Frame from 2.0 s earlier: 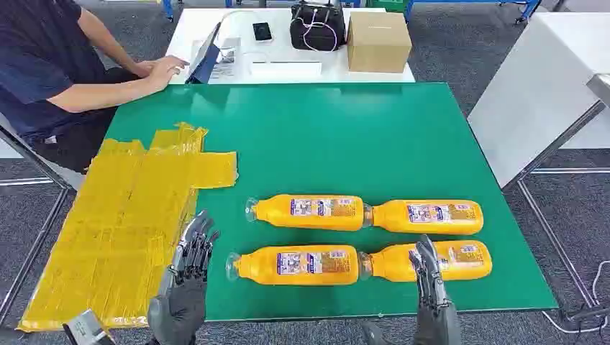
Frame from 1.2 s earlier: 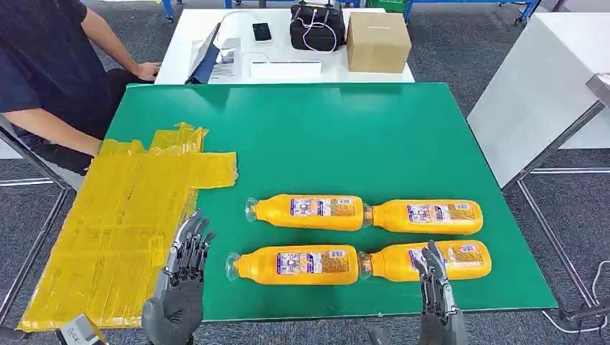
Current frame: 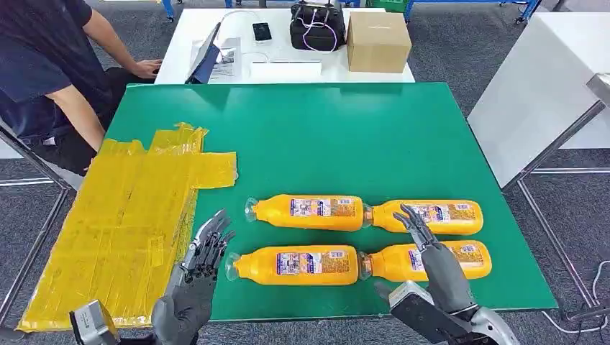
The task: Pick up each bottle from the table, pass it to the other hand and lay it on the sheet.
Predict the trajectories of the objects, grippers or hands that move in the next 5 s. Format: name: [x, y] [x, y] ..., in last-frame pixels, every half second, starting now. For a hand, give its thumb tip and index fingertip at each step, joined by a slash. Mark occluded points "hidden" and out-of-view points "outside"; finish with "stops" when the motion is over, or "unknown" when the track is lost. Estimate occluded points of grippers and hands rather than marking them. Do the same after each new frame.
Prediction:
left robot hand: [162, 301]/[222, 212] [162, 300]/[222, 210] [159, 297]/[193, 205] [194, 254]/[219, 181] [220, 234]/[248, 168] [232, 231]/[263, 164] [232, 228]/[264, 161] [227, 222]/[261, 156] [225, 215]/[261, 149] [230, 206]/[268, 143] [235, 201]/[274, 138]
right robot hand: [377, 285]/[402, 205] [376, 282]/[403, 204] [439, 306]/[530, 211] [405, 306]/[458, 231] [392, 302]/[419, 235] [382, 283]/[402, 219] [360, 269]/[378, 208] [338, 276]/[350, 218] [325, 281]/[334, 227] [317, 279]/[322, 227] [313, 276]/[312, 230]

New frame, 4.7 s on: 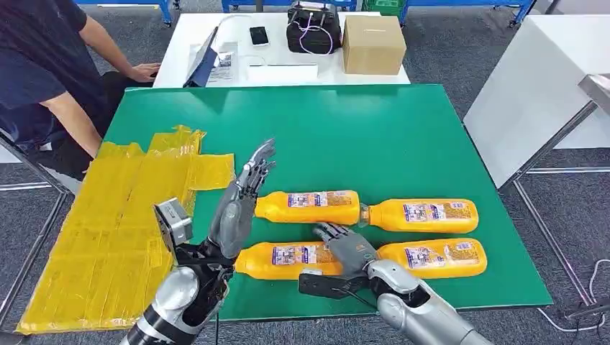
orange juice bottle: [291, 261] [283, 259] [280, 254] [295, 240] [318, 215] [333, 191] [318, 195] [303, 200] [293, 186] [289, 178] [293, 178]
orange juice bottle: [424, 259] [424, 259] [424, 259] [435, 263] [443, 263] stops
left robot hand: [234, 203]/[273, 140] [236, 200]/[275, 137] [220, 188]/[232, 126] [178, 174]/[162, 125] [179, 180]/[175, 142] [211, 196]/[230, 160] [231, 205]/[236, 165] [251, 215]/[243, 171] [268, 210]/[243, 163] [282, 208]/[248, 159] [292, 210]/[255, 158]
right robot hand: [315, 276]/[318, 225] [311, 276]/[308, 234] [310, 274]/[307, 236] [319, 274]/[324, 233] [331, 263]/[349, 216] [339, 249]/[367, 196] [332, 252]/[355, 199] [325, 254]/[342, 201] [308, 235]/[327, 183] [299, 224]/[319, 172] [299, 223]/[319, 172]
human hand on the right: [152, 80]/[162, 69] [151, 81]/[162, 70] [151, 82]/[163, 71] [153, 82]/[164, 72] [146, 79]/[158, 75] [126, 69]/[138, 73] [82, 40]/[81, 43] [38, 11]/[24, 14] [13, 50]/[26, 58] [20, 75]/[36, 94] [42, 87]/[54, 103]

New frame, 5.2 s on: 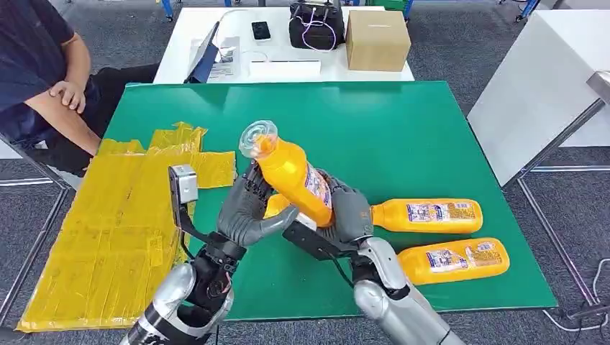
orange juice bottle: [295, 178] [286, 193] [283, 199] [282, 200] [283, 200] [248, 187] [212, 175] [210, 186] [204, 211] [202, 213] [209, 209]
left robot hand: [295, 211]/[258, 157] [302, 211]/[273, 150] [304, 211]/[283, 154] [305, 211]/[288, 163] [306, 213]/[295, 172] [271, 212]/[269, 165] [235, 212]/[243, 157] [229, 224]/[241, 179] [219, 242]/[234, 205] [215, 243]/[232, 207] [220, 238]/[238, 201]
right robot hand: [299, 222]/[319, 172] [293, 227]/[308, 175] [291, 230]/[303, 174] [291, 231]/[304, 170] [293, 233]/[308, 163] [381, 250]/[389, 169] [470, 267]/[471, 176] [535, 256]/[538, 169] [525, 239]/[533, 161] [510, 236]/[518, 163] [499, 236]/[506, 168]
human hand on the left: [105, 154]/[96, 169] [105, 154]/[96, 169] [105, 154]/[96, 169] [105, 154]/[96, 169] [105, 154]/[96, 169] [105, 154]/[96, 169] [105, 154]/[96, 169] [105, 154]/[96, 169] [105, 154]/[96, 169] [104, 146]/[99, 163] [141, 152]/[132, 170]
human hand on the right: [51, 93]/[64, 104] [54, 91]/[67, 99] [63, 89]/[75, 96] [76, 86]/[86, 95] [98, 16]/[112, 43] [96, 10]/[108, 25] [93, 4]/[104, 7] [65, 15]/[71, 27] [46, 63]/[49, 76] [62, 79]/[57, 92] [87, 78]/[89, 86]

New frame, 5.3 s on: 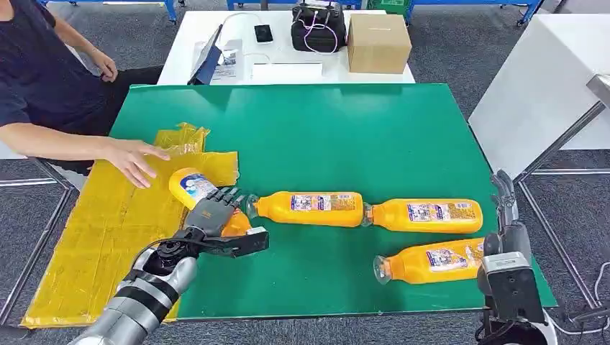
orange juice bottle: [213, 207] [213, 204] [197, 198] [158, 179] [152, 119] [186, 62] [192, 60] stops
orange juice bottle: [308, 209] [308, 208] [309, 206] [309, 207] [309, 207] [309, 207] [308, 207] [307, 207] [306, 207] [299, 206] [296, 207]
left robot hand: [224, 234]/[242, 196] [233, 225]/[242, 187] [247, 205]/[246, 162] [252, 185]/[253, 142] [252, 176]/[262, 137] [258, 173]/[274, 133] [262, 171]/[284, 129] [264, 175]/[289, 131] [266, 178]/[294, 133] [271, 184]/[299, 140] [273, 186]/[301, 141]
right robot hand: [492, 236]/[499, 172] [455, 225]/[481, 170] [423, 222]/[463, 170] [400, 218]/[432, 165] [360, 208]/[387, 155] [340, 214]/[361, 161] [335, 225]/[350, 173] [334, 229]/[347, 179] [333, 233]/[344, 185] [323, 230]/[331, 188] [319, 230]/[325, 190]
human hand on the left: [170, 157]/[156, 176] [195, 168]/[179, 185] [176, 166]/[165, 187] [137, 148]/[127, 175] [145, 114]/[141, 133] [159, 79]/[165, 91] [112, 83]/[114, 98] [107, 111]/[106, 127] [103, 138]/[98, 156] [102, 144]/[96, 162] [102, 145]/[96, 163]
human hand on the right: [103, 76]/[111, 80] [86, 66]/[94, 72] [90, 71]/[98, 77] [93, 72]/[102, 79] [96, 72]/[104, 79] [95, 71]/[103, 78] [95, 69]/[103, 76] [93, 67]/[101, 74] [92, 65]/[99, 73] [93, 67]/[103, 75] [96, 70]/[105, 77]

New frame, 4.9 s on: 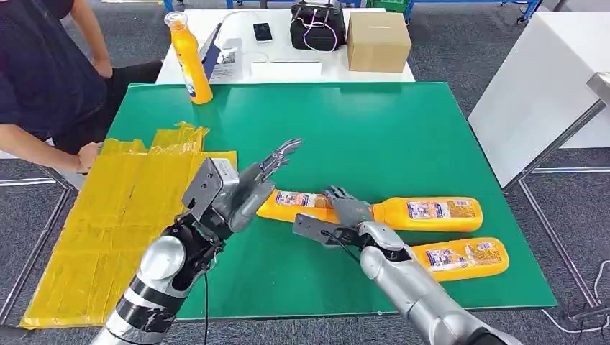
orange juice bottle: [296, 207] [294, 209] [294, 206] [301, 197] [331, 177] [335, 139] [324, 141] [313, 143] [316, 142] [374, 127] [335, 126]
orange juice bottle: [424, 214] [424, 214] [424, 214] [428, 214] [443, 213] stops
left robot hand: [273, 186]/[301, 141] [274, 186]/[302, 141] [270, 179]/[298, 135] [226, 160]/[247, 118] [159, 150]/[172, 107] [233, 197]/[257, 148] [253, 202]/[267, 151] [273, 207]/[277, 155] [285, 210]/[280, 156] [265, 203]/[254, 150] [274, 199]/[263, 145]
right robot hand: [319, 230]/[327, 189] [317, 229]/[321, 193] [318, 229]/[324, 195] [325, 229]/[338, 196] [344, 226]/[367, 191] [346, 198]/[371, 158] [338, 199]/[362, 157] [330, 199]/[354, 156] [332, 197]/[357, 154] [375, 189]/[409, 147] [347, 184]/[378, 138]

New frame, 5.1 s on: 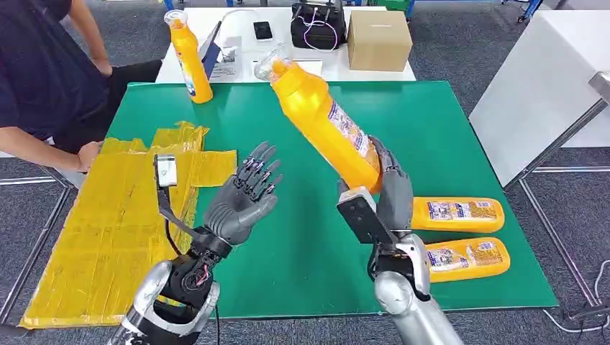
orange juice bottle: [327, 127] [293, 133] [277, 140] [270, 149] [263, 164] [257, 173] [251, 179] [253, 182] [254, 179] [214, 158] [229, 169]
left robot hand: [276, 198]/[266, 144] [285, 194]/[268, 142] [283, 186]/[258, 145] [287, 190]/[252, 152] [290, 194]/[248, 163] [288, 194]/[253, 164] [284, 193]/[260, 160] [285, 195]/[263, 162] [284, 195]/[253, 164] [241, 176]/[196, 136] [232, 197]/[233, 134]
right robot hand: [341, 184]/[371, 137] [315, 192]/[339, 143] [298, 198]/[321, 152] [287, 208]/[309, 158] [279, 216]/[300, 168] [275, 221]/[294, 173] [273, 226]/[288, 177] [273, 231]/[289, 176] [293, 238]/[316, 175] [443, 253]/[465, 184] [608, 305]/[548, 185]

